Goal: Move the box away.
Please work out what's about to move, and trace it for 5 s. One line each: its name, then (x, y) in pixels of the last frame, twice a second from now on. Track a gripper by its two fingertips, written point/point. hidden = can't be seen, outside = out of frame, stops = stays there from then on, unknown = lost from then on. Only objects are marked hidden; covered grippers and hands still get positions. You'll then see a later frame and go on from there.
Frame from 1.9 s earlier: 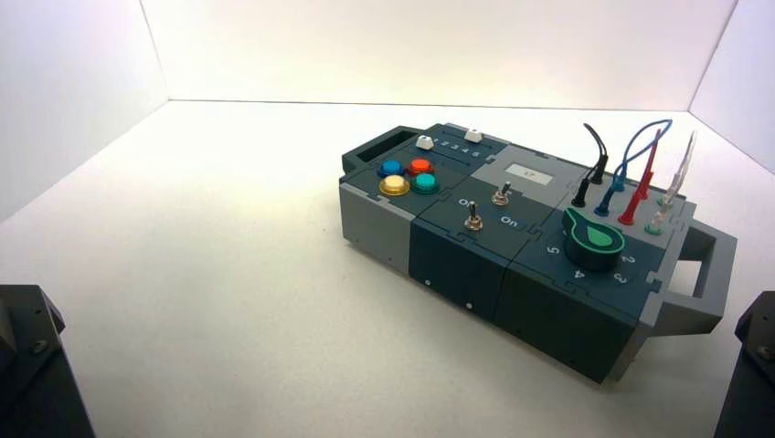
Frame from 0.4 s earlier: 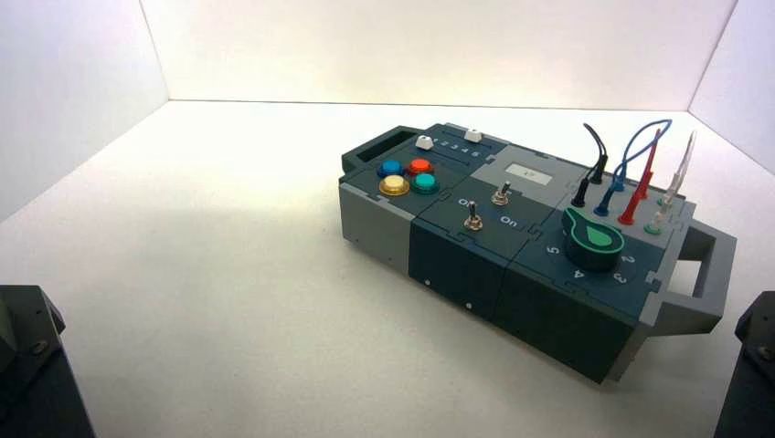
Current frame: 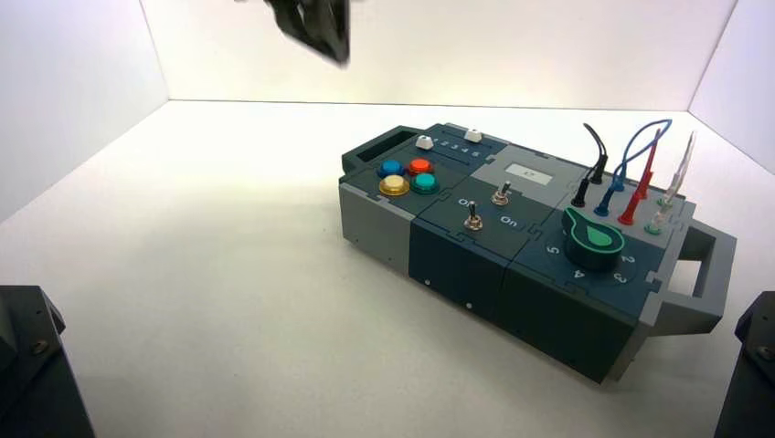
control box with handles: (529, 240) (529, 240) (529, 240) (528, 240) (522, 240) (495, 244) (488, 242) (488, 242) (488, 242) (485, 241) (467, 237)
robot's left gripper: (339, 60)/(339, 60) (381, 125)/(382, 125) (386, 152)/(386, 152) (368, 146)/(369, 146) (351, 162)/(351, 163) (315, 177)/(315, 177) (248, 173)/(248, 173) (287, 95)/(288, 96) (331, 150)/(332, 150) (335, 169)/(335, 169) (327, 175)/(327, 175)

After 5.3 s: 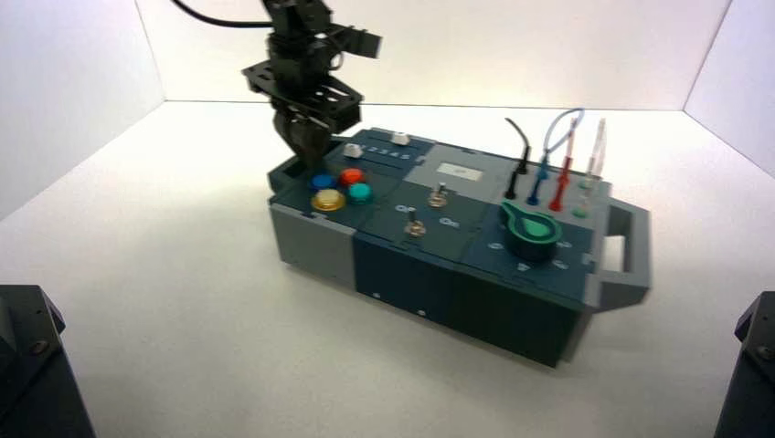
control box with handles: (457, 235) (423, 229) (424, 229) (425, 229) (425, 229) (425, 229) (425, 229) (424, 228) (422, 228) (419, 222) (415, 209)
robot's left gripper: (307, 172)/(307, 172) (280, 169)/(280, 169) (281, 161)/(281, 161) (282, 160)/(282, 160) (287, 150)/(287, 150) (289, 147)/(290, 147) (291, 146)/(291, 146) (293, 146)/(293, 146) (304, 145)/(304, 145) (306, 149)/(306, 149) (308, 142)/(308, 142)
robot's right gripper: outside outside outside (653, 97)/(654, 98) (645, 156)/(646, 156) (621, 190)/(621, 190) (596, 211)/(596, 211) (591, 222)/(591, 223) (581, 214)/(582, 214) (572, 206)/(572, 206) (555, 194)/(555, 194)

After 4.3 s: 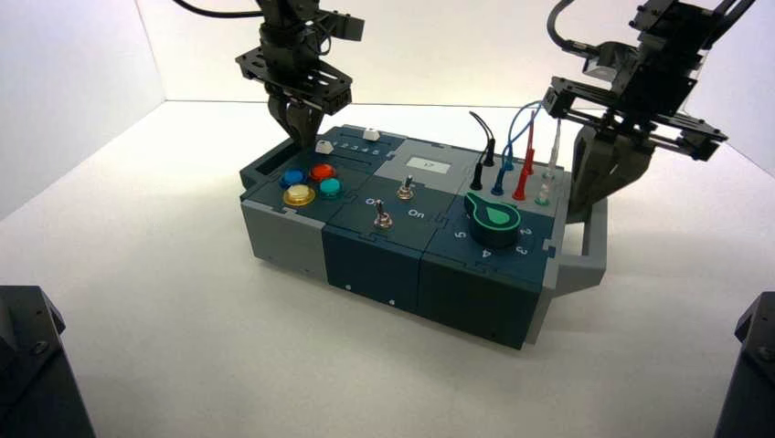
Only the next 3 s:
control box with handles: (421, 227) (417, 214) (412, 201) (407, 188) (406, 175) (406, 175) (391, 173)
robot's left gripper: (306, 148)/(306, 148) (307, 146)/(307, 146) (311, 138)/(311, 138) (313, 131)/(313, 131) (319, 123)/(319, 123) (313, 121)/(313, 122) (332, 109)/(332, 109)
robot's right gripper: (577, 207)/(577, 207) (561, 198)/(561, 198) (548, 187)/(549, 187) (534, 171)/(534, 171) (525, 160)/(525, 160) (528, 156)/(528, 156) (506, 129)/(507, 129)

